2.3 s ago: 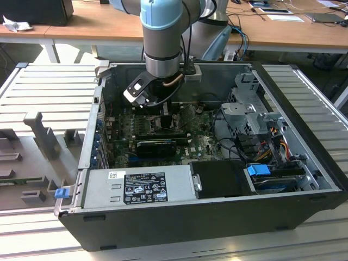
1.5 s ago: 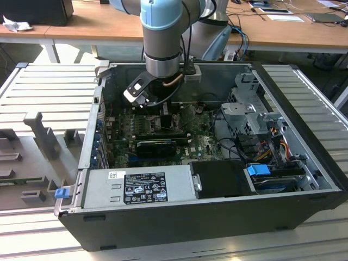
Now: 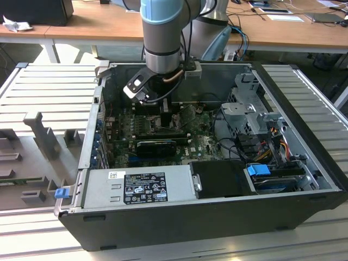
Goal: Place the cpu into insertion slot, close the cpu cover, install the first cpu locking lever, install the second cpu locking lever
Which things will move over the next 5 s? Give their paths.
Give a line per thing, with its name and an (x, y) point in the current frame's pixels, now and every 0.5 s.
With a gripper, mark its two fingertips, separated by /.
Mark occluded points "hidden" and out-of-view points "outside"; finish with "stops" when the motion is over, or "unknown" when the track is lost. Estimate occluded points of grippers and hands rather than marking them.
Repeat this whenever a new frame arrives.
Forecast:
gripper: (165, 128)/(164, 117) (165, 124)/(165, 120) (165, 121)/(165, 121) (165, 120)/(165, 120) (165, 120)/(165, 120) (165, 119)/(165, 119) (166, 119)/(166, 119) (166, 118)/(166, 118) (167, 117)/(167, 117) (167, 116)/(167, 116) (167, 113)/(167, 113)

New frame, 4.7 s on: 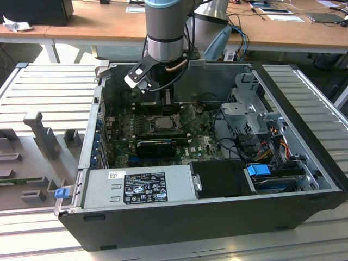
gripper: (167, 115)/(167, 115) (167, 112)/(167, 112) (168, 111)/(168, 111) (168, 110)/(168, 109) (168, 108)/(168, 108) (169, 107)/(169, 106) (169, 106)/(169, 106) (170, 102)/(170, 102) (173, 102)/(173, 102) (175, 102)/(175, 102) (177, 102)/(177, 102)

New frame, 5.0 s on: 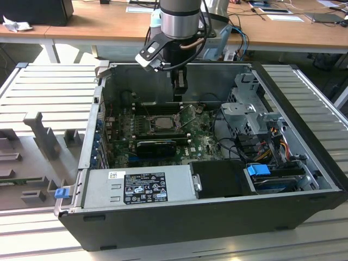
gripper: (177, 102)/(177, 102) (179, 102)/(179, 102) (181, 102)/(181, 102) (184, 102)/(184, 102) (187, 102)/(187, 101) (191, 102)/(190, 101) (193, 102)/(193, 101) (195, 101)/(195, 101) (197, 101)/(197, 101) (199, 102)/(199, 102) (199, 105)/(199, 105)

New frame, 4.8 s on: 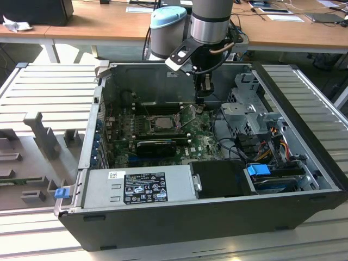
gripper: (199, 104)/(199, 104) (198, 107)/(198, 107) (199, 108)/(199, 108) (202, 110)/(201, 110) (200, 112)/(200, 112) (198, 112)/(198, 112) (196, 112)/(196, 112) (195, 112)/(195, 112) (194, 112)/(194, 112) stops

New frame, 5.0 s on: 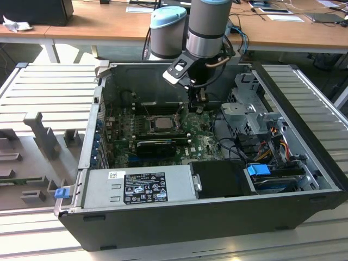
metal CPU cover frame: (182, 114) (181, 114) (180, 114) (179, 114) (179, 113) (178, 113) (174, 116) (168, 120) (164, 122) stops
gripper: (192, 112)/(192, 112) (190, 112)/(190, 112) (188, 112)/(188, 112) (187, 112)/(186, 112) (185, 112)/(185, 112) (184, 112)/(184, 112) (183, 112)/(182, 112) (176, 114)/(176, 113) (174, 116)/(174, 116) (169, 116)/(169, 116) (165, 116)/(165, 116)

